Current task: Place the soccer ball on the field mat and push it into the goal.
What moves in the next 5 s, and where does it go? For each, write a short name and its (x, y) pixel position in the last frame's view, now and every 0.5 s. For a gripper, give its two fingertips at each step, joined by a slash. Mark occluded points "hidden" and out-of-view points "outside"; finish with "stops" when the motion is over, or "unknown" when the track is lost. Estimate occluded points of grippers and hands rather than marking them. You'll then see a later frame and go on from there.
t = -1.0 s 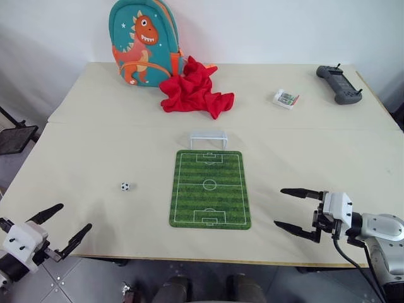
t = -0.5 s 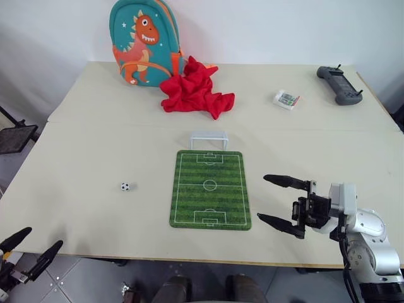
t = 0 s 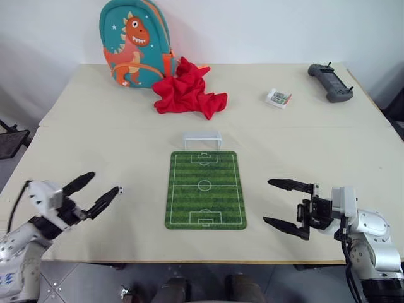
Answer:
small soccer ball: (119, 189) (122, 188) (132, 183) (147, 178) (162, 172) (166, 171) (168, 171) (171, 172) (187, 189) (204, 206) (209, 214)
left gripper: (95, 173)/(119, 187) (116, 180)/(129, 187) (118, 174)/(132, 183) (118, 165)/(137, 178) (123, 160)/(144, 174) (156, 147)/(172, 163) (165, 158)/(177, 173) (173, 165)/(178, 171) (192, 183)/(196, 191) (211, 201)/(213, 212) (218, 208)/(219, 220)
right gripper: (268, 181)/(263, 218) (266, 184)/(260, 219) (270, 184)/(264, 219) (275, 183)/(269, 219) (277, 183)/(270, 219) (272, 187)/(265, 222) (272, 186)/(264, 221) (273, 186)/(266, 221) (278, 193)/(274, 230) (282, 199)/(282, 238) (283, 200)/(284, 240)

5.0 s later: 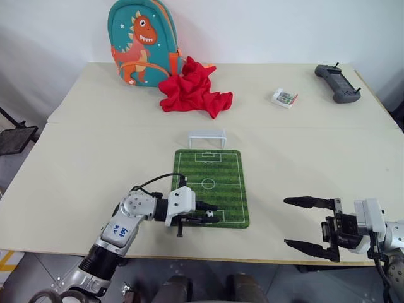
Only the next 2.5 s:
small soccer ball: (209, 214) (206, 217) (204, 216) hidden hidden (207, 174)
left gripper: (218, 208)/(219, 220) (215, 201)/(218, 230) (211, 182)/(215, 218) (207, 194)/(210, 214) (215, 188)/(217, 199) (218, 173)/(220, 177)
right gripper: (283, 200)/(284, 240) (282, 198)/(282, 237) (281, 196)/(280, 235) (284, 192)/(280, 229) (285, 191)/(279, 226) (287, 185)/(276, 217)

